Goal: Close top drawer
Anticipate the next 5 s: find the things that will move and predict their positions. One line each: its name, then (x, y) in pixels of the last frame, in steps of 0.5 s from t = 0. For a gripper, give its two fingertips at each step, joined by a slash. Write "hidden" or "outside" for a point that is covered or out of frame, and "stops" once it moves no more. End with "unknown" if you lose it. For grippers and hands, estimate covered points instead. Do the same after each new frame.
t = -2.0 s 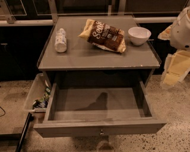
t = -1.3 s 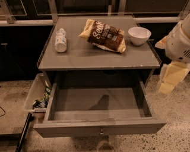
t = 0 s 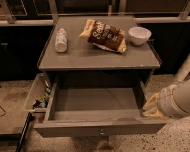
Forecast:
gray wooden drawer: (99, 104) (99, 104) (99, 104) (99, 104) (99, 104) (99, 104) (99, 104) (99, 100) (99, 94) (99, 91) (98, 87)
robot gripper with yellow fingers: (143, 108)/(143, 114) (141, 113)/(142, 117) (138, 120)/(138, 123) (133, 128)/(134, 131) (130, 131)/(131, 134) (129, 132)/(129, 135) (129, 133)/(129, 137) (128, 122)/(129, 147) (125, 113)/(125, 133) (121, 108)/(121, 113) (123, 100)/(123, 117)

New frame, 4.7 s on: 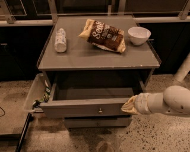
gray wooden drawer: (99, 90) (98, 86) (98, 82) stops
robot gripper with yellow fingers: (121, 108)/(121, 110) (123, 97)/(124, 121) (125, 85)/(123, 122) (123, 83)/(122, 105) (124, 80)/(122, 103) (125, 77)/(123, 107) (127, 73)/(126, 105) (129, 71)/(130, 103) (131, 74)/(132, 104) (128, 83)/(128, 97) (126, 88)/(126, 90)

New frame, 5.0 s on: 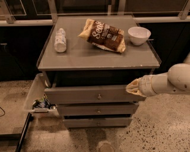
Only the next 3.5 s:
robot gripper with yellow fingers: (126, 88)/(126, 90) (124, 88)/(125, 91) (124, 89)/(124, 92) (123, 89)/(124, 91) (123, 89)/(124, 92) (125, 78)/(127, 105) (128, 77)/(132, 114) (132, 82)/(139, 121)

